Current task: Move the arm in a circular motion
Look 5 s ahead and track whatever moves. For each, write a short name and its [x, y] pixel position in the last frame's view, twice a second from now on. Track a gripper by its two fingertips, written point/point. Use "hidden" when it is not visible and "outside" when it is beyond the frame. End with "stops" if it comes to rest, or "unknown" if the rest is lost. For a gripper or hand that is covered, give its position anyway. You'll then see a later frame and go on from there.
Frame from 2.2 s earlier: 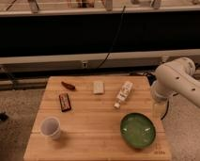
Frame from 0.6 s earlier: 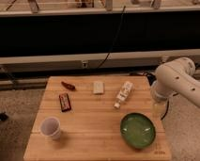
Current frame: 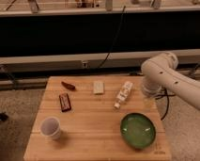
robot's right gripper: [146, 111]/[139, 89] [140, 108]/[133, 87] [137, 106]/[129, 86] [135, 105]/[127, 85] [132, 106]/[124, 86] [133, 108]/[125, 88] [133, 109]/[124, 89] [133, 110]/[124, 90] [131, 111]/[122, 90] [131, 112]/[121, 91] [131, 113]/[122, 92]

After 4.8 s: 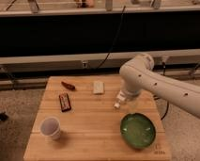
robot's right gripper: [131, 113]/[122, 92] [130, 114]/[121, 93] [128, 114]/[119, 93] [127, 115]/[117, 94] [122, 115]/[113, 94] [120, 116]/[111, 95] [118, 117]/[109, 95] [113, 116]/[104, 95] [112, 113]/[102, 93] [114, 111]/[104, 92] [113, 109]/[103, 90]

